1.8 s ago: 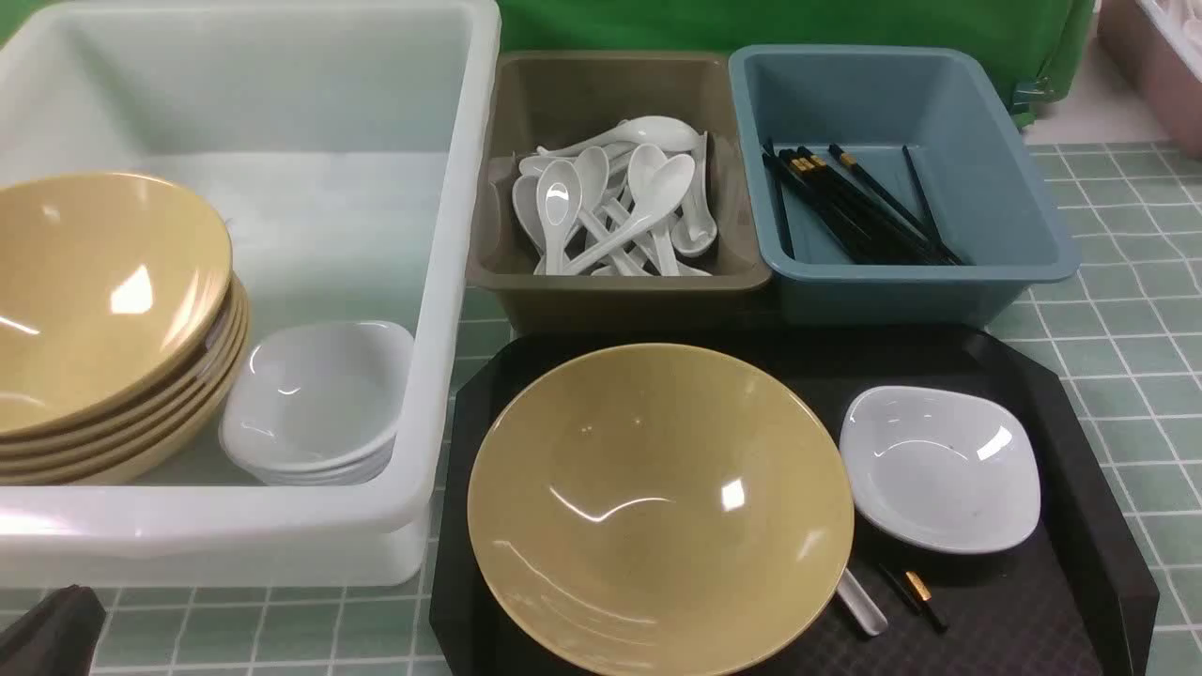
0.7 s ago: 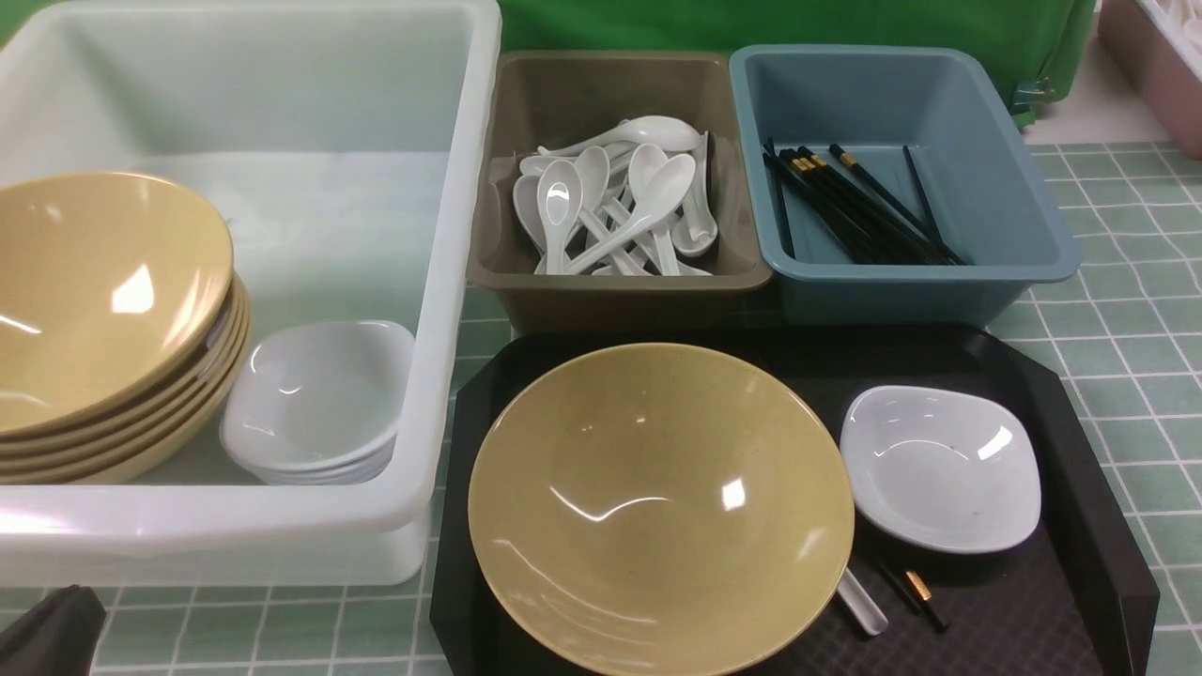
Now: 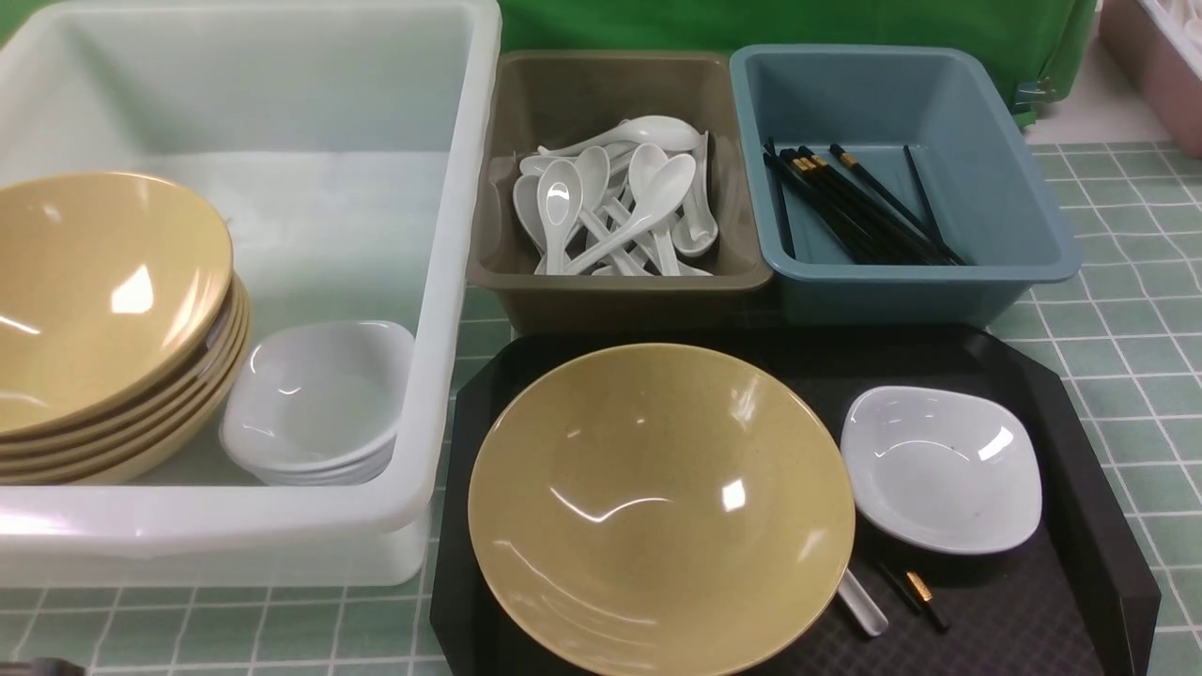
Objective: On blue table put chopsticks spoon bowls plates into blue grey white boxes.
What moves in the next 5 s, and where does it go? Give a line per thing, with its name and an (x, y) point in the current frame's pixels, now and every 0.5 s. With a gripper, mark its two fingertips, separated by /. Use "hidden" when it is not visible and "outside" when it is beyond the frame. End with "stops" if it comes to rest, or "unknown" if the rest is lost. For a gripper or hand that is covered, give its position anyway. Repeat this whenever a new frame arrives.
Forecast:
large yellow bowl: (661, 509) (661, 509) (661, 509) (661, 509) (681, 518) (697, 526) (702, 527) (720, 531) (725, 511) (302, 213) (121, 223)
robot's left gripper: outside outside outside (493, 365)/(494, 365) (737, 527)/(737, 527) (840, 509)/(845, 512) (570, 354)/(632, 396) (589, 456)/(625, 482) (620, 397)/(621, 398) (194, 128)/(195, 128) outside
robot's right gripper: outside outside outside (1099, 550)/(1104, 548) (1026, 602)/(1030, 598) (1026, 609)/(1032, 605) (1024, 584)/(1030, 579) (1022, 571)/(1028, 565) stops

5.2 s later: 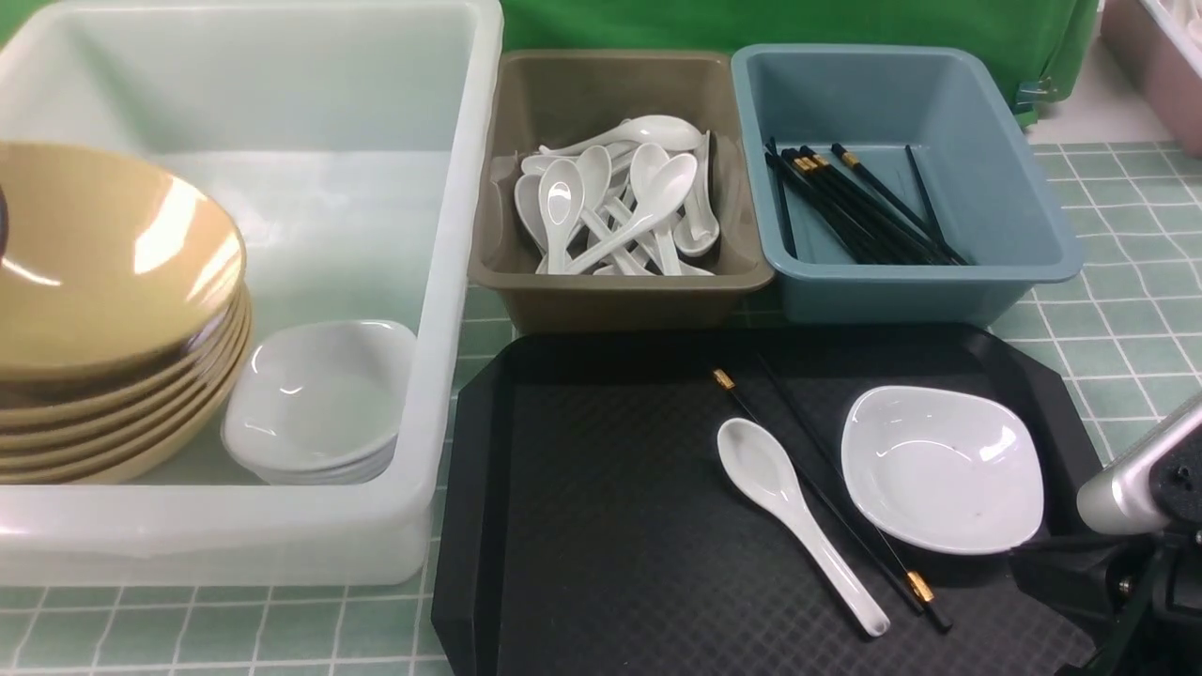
large yellow bowl: (64, 263) (58, 292) (53, 293) stops
small white dish: (941, 469) (941, 469) (941, 469) (941, 469) (927, 469) (908, 436) (802, 277) (393, 226) (312, 340) (322, 388) (319, 392)
black chopstick with gold band: (853, 494) (853, 494) (853, 494) (853, 494) (849, 496) (833, 505) stops
robot's left gripper: outside outside (145, 86)/(155, 93) (105, 496)/(105, 496) outside stops
robot's right gripper: (1020, 570)/(1030, 562) (1019, 569)/(1031, 560) (1017, 517)/(1031, 507) (996, 445)/(1056, 434) (969, 496)/(1025, 499) (987, 457)/(1003, 457) (920, 170)/(931, 169) (439, 226)/(451, 225) (380, 277)/(410, 277) (457, 277)/(504, 258) (831, 554)/(868, 520)

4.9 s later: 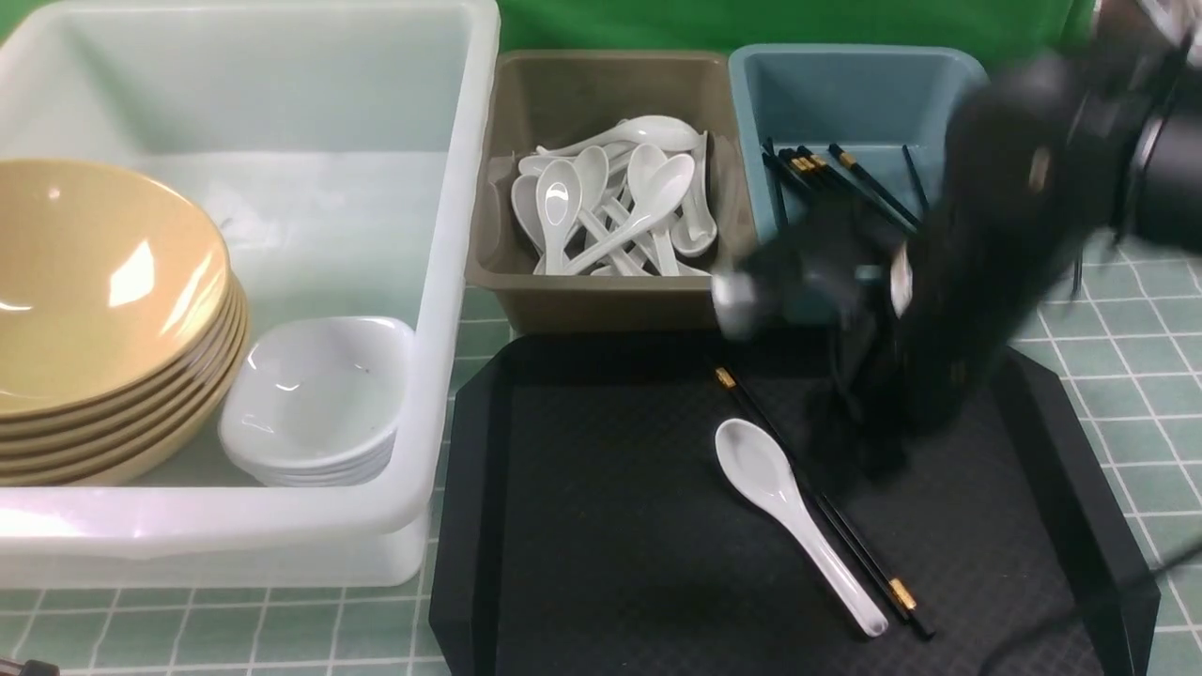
white soup spoon: (794, 518) (794, 518) (705, 390) (640, 283) (613, 213) (618, 222) stops
black chopstick with gold band: (815, 494) (815, 494) (815, 494) (815, 494) (815, 494) (815, 494) (806, 497) (787, 502) (776, 503) stops
black chopstick with gold band: (830, 507) (830, 507) (830, 507) (830, 507) (830, 507) (830, 507) (823, 511) (804, 500) (808, 481) (827, 457) (819, 457)
robot's right gripper: (820, 477)/(859, 442) (803, 586)/(842, 558) (790, 594)/(801, 585) (599, 110)/(612, 100) (625, 234)/(654, 222) (801, 363)/(838, 342) (823, 534)/(844, 519) (817, 533)/(828, 521) (811, 483)/(815, 480) (869, 471)/(882, 457) (866, 497)/(873, 490)

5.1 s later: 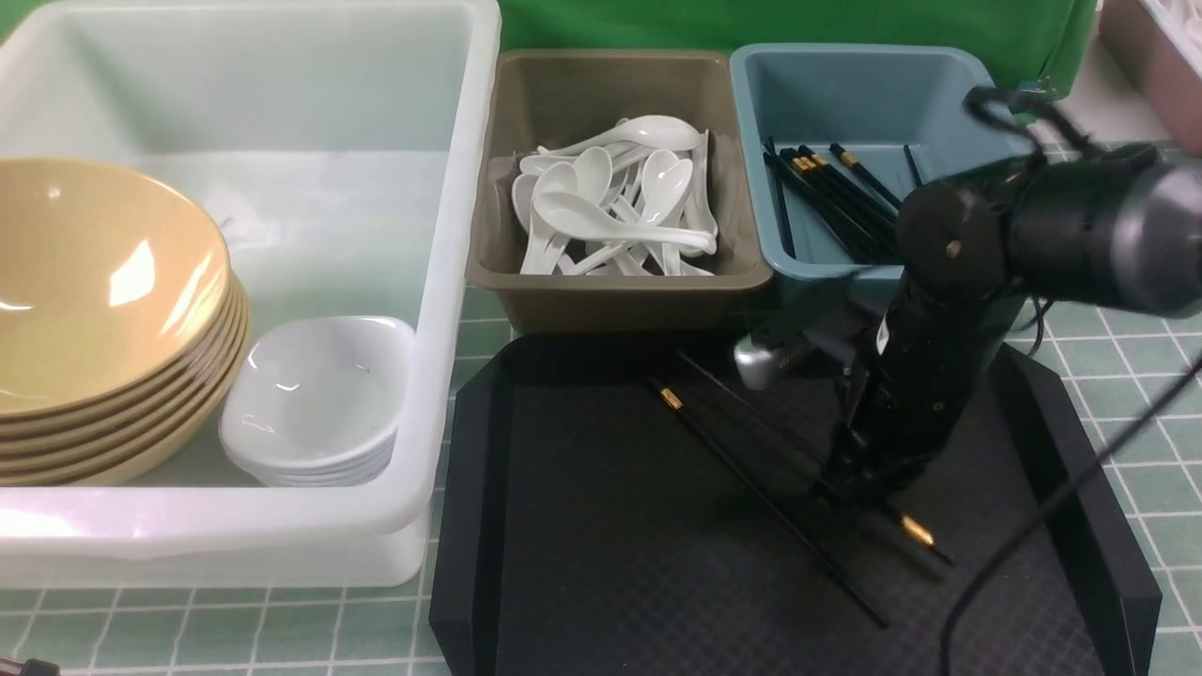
black chopstick with gold band: (768, 501) (774, 503) (774, 503) (770, 503) (736, 492) (867, 110) (841, 191) (851, 202) stops
black chopstick with gold band: (815, 458) (785, 362) (787, 383) stops
robot's right gripper: (856, 493)/(864, 485) (871, 124)/(876, 122) (838, 438)/(849, 429) (746, 517)/(766, 494) (731, 510)/(734, 503) (856, 35)/(865, 31) (832, 190)/(870, 182) (744, 387)/(769, 353) (700, 437)/(714, 397) (692, 417)/(704, 379) (645, 446)/(646, 442)

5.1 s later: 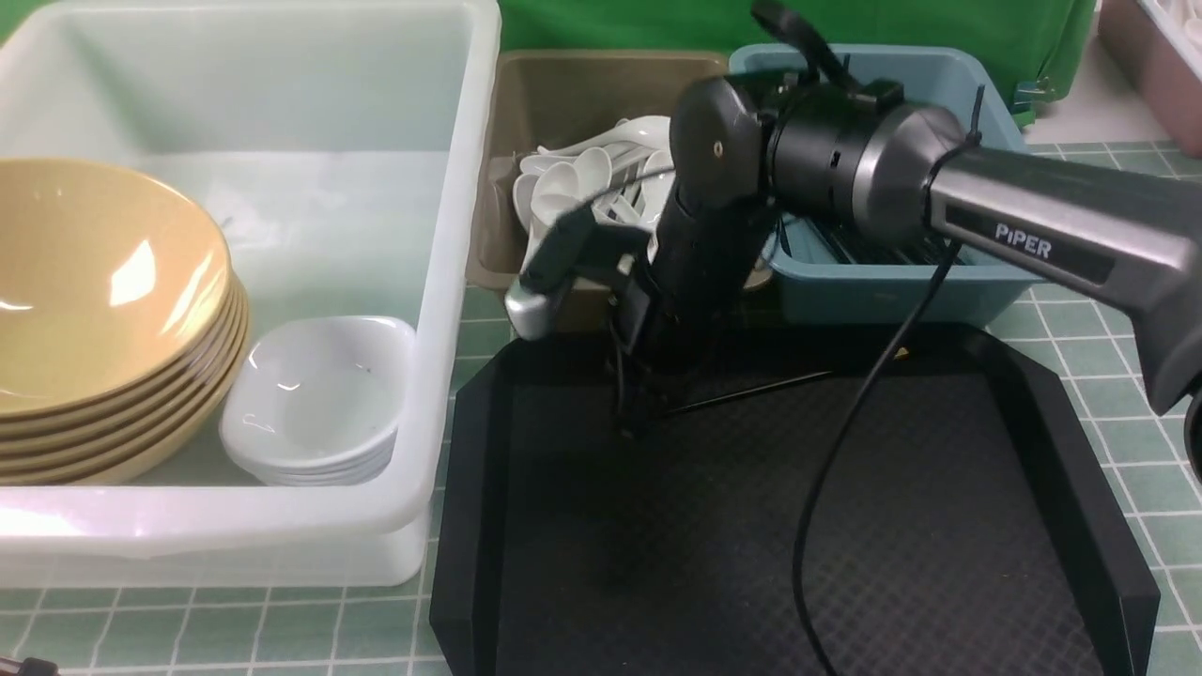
black chopstick with gold band: (787, 383) (789, 385) (793, 389) (811, 438) (815, 453) (813, 457) (800, 488) (813, 147) (849, 208) stops
robot's right gripper: (630, 423)/(632, 419) (635, 396)/(636, 392) (650, 417)/(650, 412) (760, 481)/(760, 475) (856, 452)/(864, 419) (833, 487)/(840, 446) (794, 488)/(797, 480) (805, 7)/(814, 2) (811, 168)/(845, 158) (1031, 32)/(1038, 27) outside

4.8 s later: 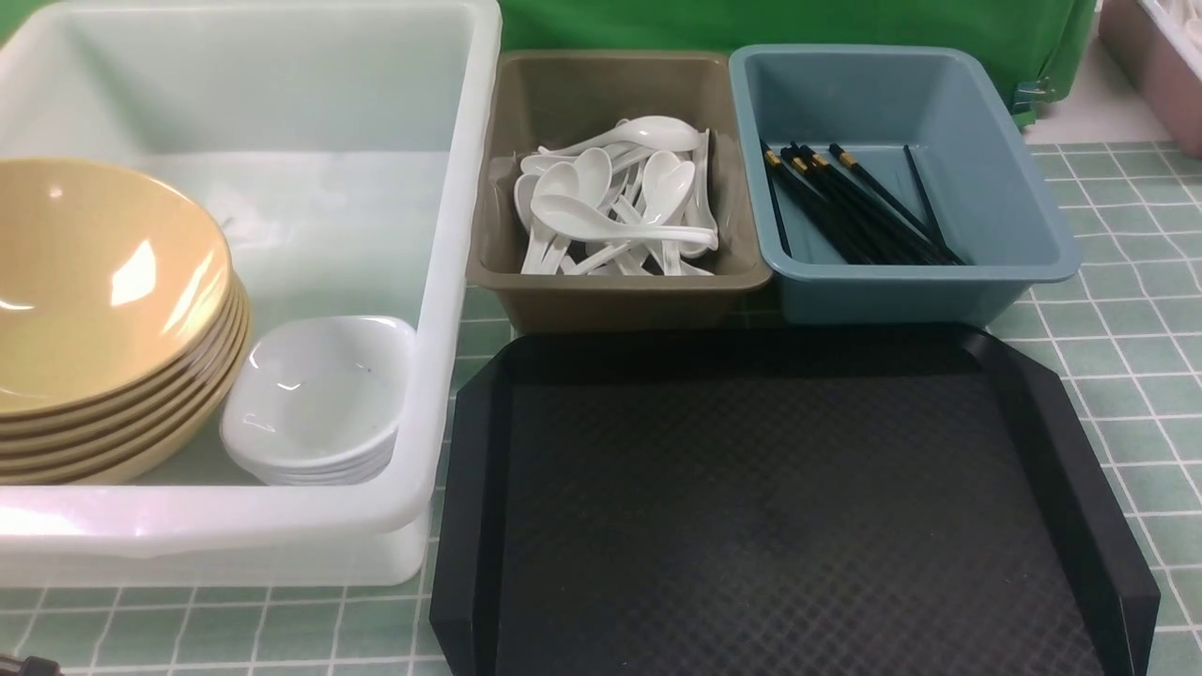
robot's left gripper: outside outside outside outside outside outside outside outside outside (87, 606)/(88, 606) (86, 606)/(87, 606)

